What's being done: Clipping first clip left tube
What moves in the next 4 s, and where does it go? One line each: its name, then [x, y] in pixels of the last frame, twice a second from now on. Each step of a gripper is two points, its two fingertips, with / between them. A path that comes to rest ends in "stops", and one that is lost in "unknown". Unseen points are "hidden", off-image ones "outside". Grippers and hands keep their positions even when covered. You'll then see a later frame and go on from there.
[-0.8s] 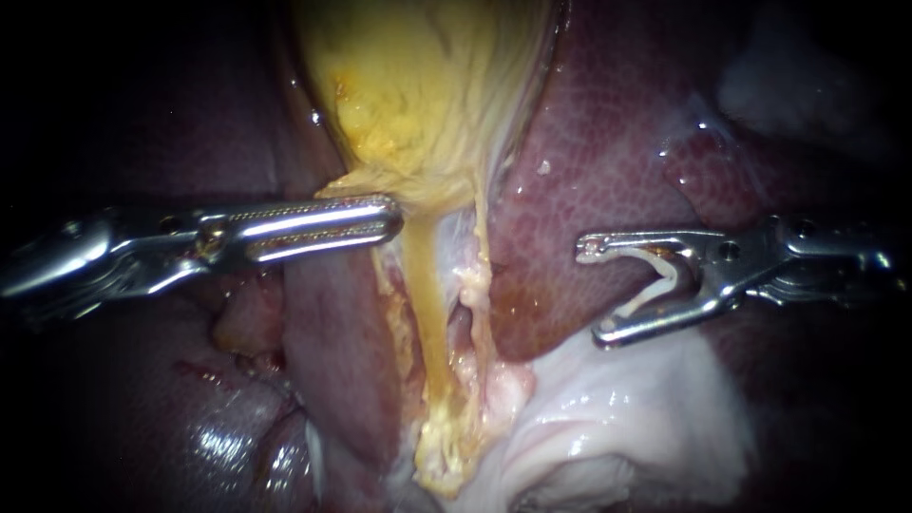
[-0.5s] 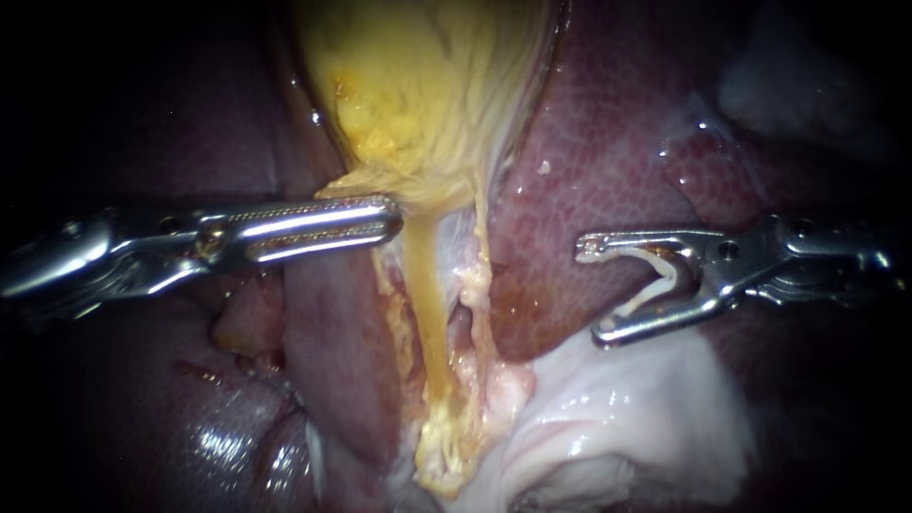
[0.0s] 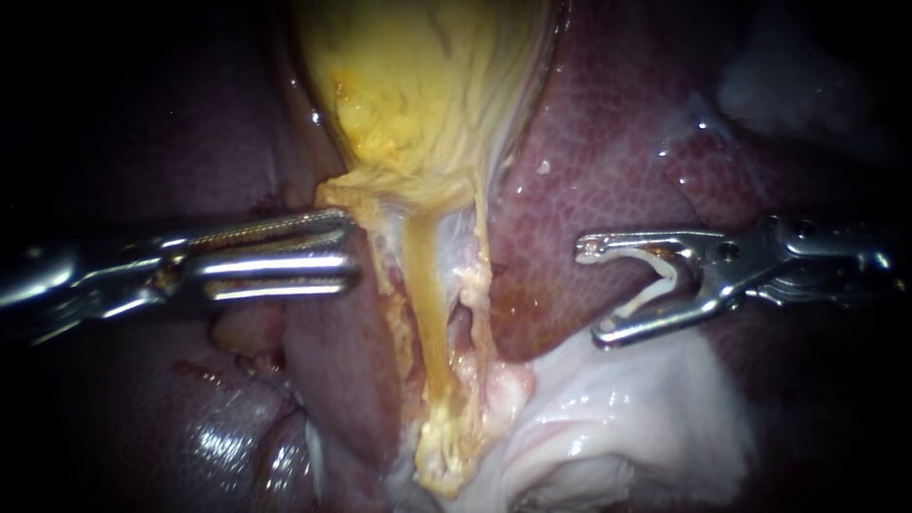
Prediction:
yellow gallbladder: [422, 88] [422, 88] [422, 88] [422, 88] [401, 84] [399, 85] [402, 88] [401, 84] [408, 85]
yellow duct: [429, 313] [429, 313] [429, 313] [429, 313] [395, 309] stops
white surgical clip: [641, 282] [641, 282] [641, 282] [639, 286] [602, 307] [529, 333] [460, 358] [448, 394] [422, 419]
left gripper: [349, 218]/[355, 269] [304, 204]/[311, 281] [343, 168]/[365, 243] [357, 179]/[368, 205] [302, 180]/[308, 192] [295, 189]/[301, 200] [303, 199]/[309, 210] [298, 181]/[303, 193] [324, 162]/[329, 174]
right gripper: [580, 248]/[597, 338] [580, 248]/[597, 338] [579, 249]/[596, 339] [576, 252]/[593, 343] [540, 274]/[556, 364] [479, 301]/[484, 388] [423, 327]/[415, 410] [409, 359]/[409, 444] [371, 392]/[387, 469]

